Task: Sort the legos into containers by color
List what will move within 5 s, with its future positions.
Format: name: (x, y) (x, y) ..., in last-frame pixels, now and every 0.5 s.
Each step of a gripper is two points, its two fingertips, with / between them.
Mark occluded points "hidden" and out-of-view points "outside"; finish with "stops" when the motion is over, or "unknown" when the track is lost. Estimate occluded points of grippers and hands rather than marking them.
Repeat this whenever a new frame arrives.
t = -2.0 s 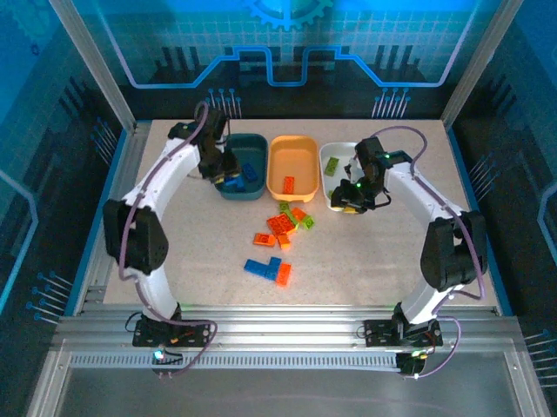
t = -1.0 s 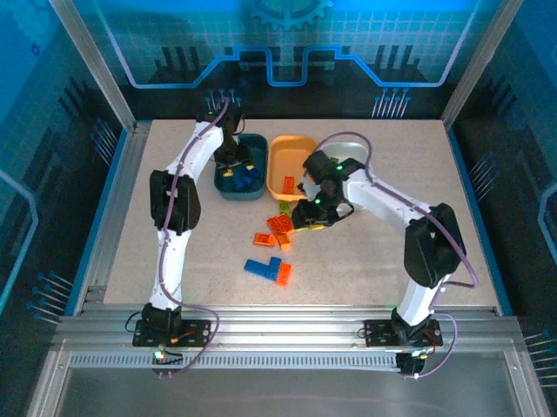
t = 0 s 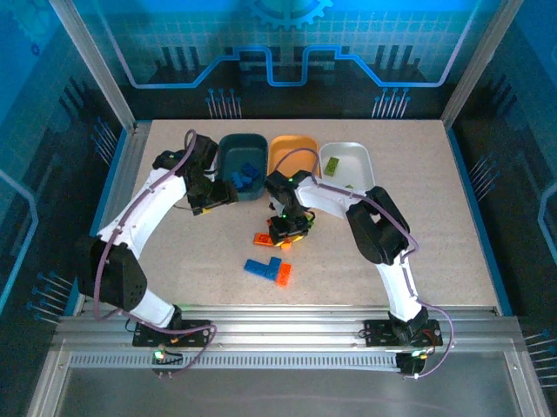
small orange lego brick: (285, 243) (290, 244) (290, 221) (291, 199) (291, 181) stops
robot's left gripper: (211, 209)/(232, 202) (213, 211)/(235, 204) (220, 226)/(241, 219) (225, 228)/(246, 221) (226, 228)/(247, 221) (227, 252)/(249, 246) (237, 279)/(261, 259) (244, 282)/(257, 256) (246, 282)/(252, 267) (243, 273)/(249, 260) (235, 251)/(245, 230)
robot's right gripper: (279, 244)/(292, 240) (286, 245)/(294, 243) (295, 182)/(302, 183) (287, 179)/(293, 180) (285, 179)/(297, 181) (294, 200)/(308, 200) (291, 231)/(306, 230) (295, 234)/(310, 232) (297, 236)/(313, 235) stops

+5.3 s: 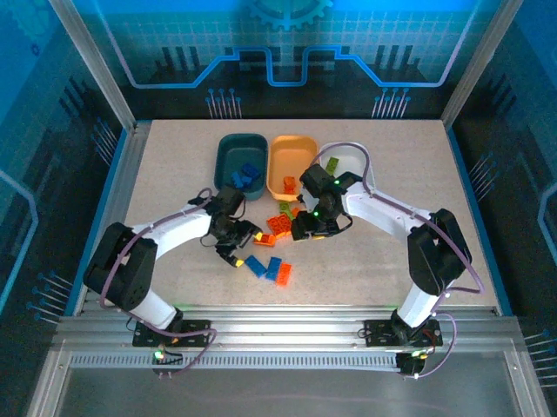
blue lego brick: (255, 266) (255, 266) (254, 268) (245, 194) (246, 171) stops
orange lego brick: (284, 275) (284, 275) (284, 275) (284, 275) (284, 275) (284, 275) (285, 274) (310, 260) (310, 260) (302, 233) (295, 205)
robot's left gripper: (242, 260)/(258, 241) (248, 272)/(263, 256) (248, 271)/(256, 264) (229, 195)/(235, 186) (235, 171)/(243, 163) (232, 176)/(245, 163) (220, 176)/(235, 160) (212, 192)/(229, 177) (212, 214)/(235, 204) (212, 226)/(236, 218) (213, 246)/(239, 239)
robot's right gripper: (297, 239)/(312, 237) (297, 239)/(312, 237) (299, 238)/(314, 237) (300, 239)/(315, 238) (291, 254)/(306, 250) (276, 274)/(292, 265) (285, 274)/(300, 265) (304, 260)/(321, 254) (303, 259)/(323, 258) (310, 259)/(320, 259) (301, 224)/(312, 225)

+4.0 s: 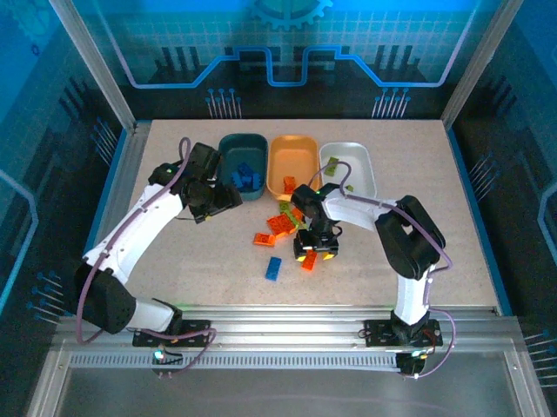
orange lego brick: (310, 260) (302, 233) (295, 205) (287, 178) (286, 182) (284, 185) stops
blue lego brick: (273, 268) (273, 268) (273, 268) (273, 268) (273, 268) (273, 268) (271, 259) (258, 212) (245, 165) (241, 172) (238, 177)
robot's left gripper: (213, 214)/(235, 204) (212, 225)/(236, 217) (213, 245)/(239, 238) (231, 262)/(262, 256) (241, 265)/(271, 262) (264, 262)/(286, 265) (270, 264)/(278, 265) (250, 211)/(259, 210) (239, 160)/(248, 159) (232, 169)/(242, 167) (231, 170)/(246, 168)
robot's right gripper: (302, 259)/(323, 258) (310, 259)/(320, 259) (302, 226)/(312, 227) (281, 174)/(291, 176) (281, 179)/(295, 182) (295, 173)/(311, 176) (329, 188)/(344, 194) (324, 188)/(339, 194) (305, 208)/(321, 211) (308, 221)/(325, 223) (307, 224)/(324, 226)

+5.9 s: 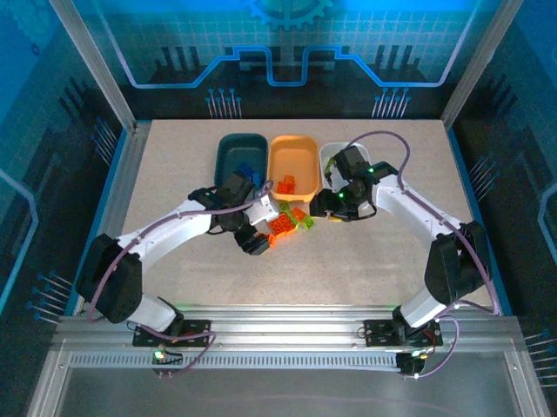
orange lego brick: (265, 240) (265, 240) (265, 240) hidden hidden hidden hidden hidden (305, 160) stops
robot's left gripper: (253, 225)/(265, 246) (262, 225)/(268, 249) (262, 228)/(266, 249) (266, 233)/(268, 242) (262, 236)/(264, 244) (264, 193)/(269, 200) (283, 165)/(289, 170) (287, 164)/(298, 173) (283, 157)/(304, 174) (242, 169)/(273, 175) (220, 215)/(250, 215)
robot's right gripper: (313, 215)/(329, 218) (316, 217)/(332, 220) (319, 217)/(335, 220) (315, 215)/(331, 218) (318, 211)/(334, 215) (312, 219)/(327, 223) (305, 223)/(320, 228) (303, 223)/(318, 229) (306, 220)/(322, 225) stops

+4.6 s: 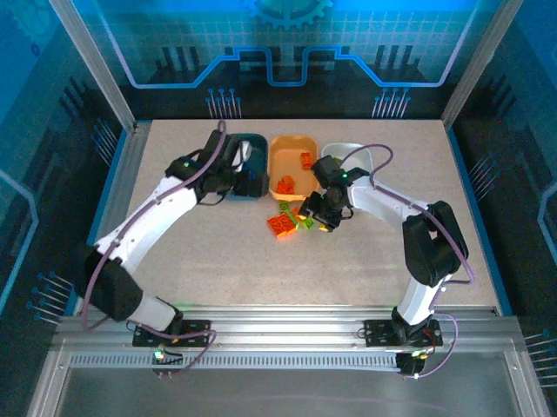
small green lego brick: (307, 222) (307, 222) (307, 222) (312, 223) hidden (320, 224) (318, 221) (318, 221) (319, 224) (326, 206) (337, 187)
robot's left gripper: (233, 182)/(264, 185) (218, 218)/(248, 218) (216, 226)/(245, 228) (216, 229)/(245, 231) (218, 230)/(247, 232) (220, 228)/(249, 230) (218, 232)/(247, 234) (215, 236)/(243, 237) (214, 237)/(243, 238) (216, 235)/(244, 236) (219, 230)/(248, 230)
robot's right gripper: (304, 217)/(319, 226) (304, 217)/(319, 227) (303, 223)/(317, 232) (306, 220)/(319, 229) (314, 229)/(323, 236) (310, 224)/(322, 229) (308, 222)/(325, 225) (306, 217)/(322, 219) (315, 222)/(320, 223) (317, 208)/(323, 209) (339, 181)/(344, 183)

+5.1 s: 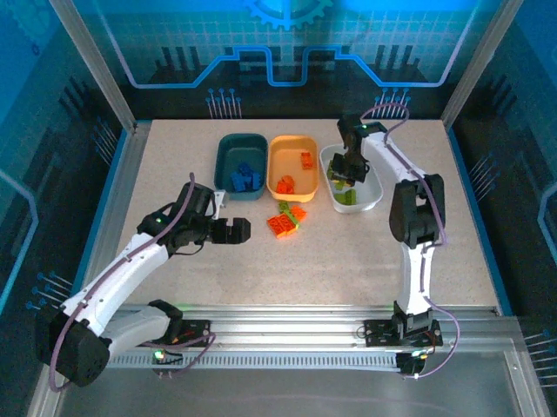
small green lego brick: (339, 184) (332, 162) hidden hidden hidden hidden (339, 164) stops
white container: (351, 178) (351, 178) (348, 174) (346, 171) (344, 167) stops
long green lego brick: (332, 169) (331, 168) hidden hidden hidden hidden (331, 153) stops
green lego brick: (351, 197) (351, 197) (350, 193) (350, 189) stops
green lego brick: (339, 198) (339, 198) (337, 194) (335, 190) (332, 186) stops
robot's left gripper: (218, 230)/(247, 230) (216, 233)/(245, 233) (213, 239)/(242, 238) (212, 238)/(241, 238) (216, 229)/(245, 229) (224, 228)/(251, 228) (212, 228)/(240, 224) (207, 240)/(234, 233) stops
robot's right gripper: (337, 182)/(342, 184) (328, 162)/(332, 165) (323, 145)/(328, 149) (324, 148)/(336, 156) (310, 164)/(328, 170) (286, 225)/(305, 226) (267, 235)/(284, 232) (267, 239)/(283, 234) (269, 243)/(282, 238) (261, 236)/(274, 232) (262, 239)/(275, 235)

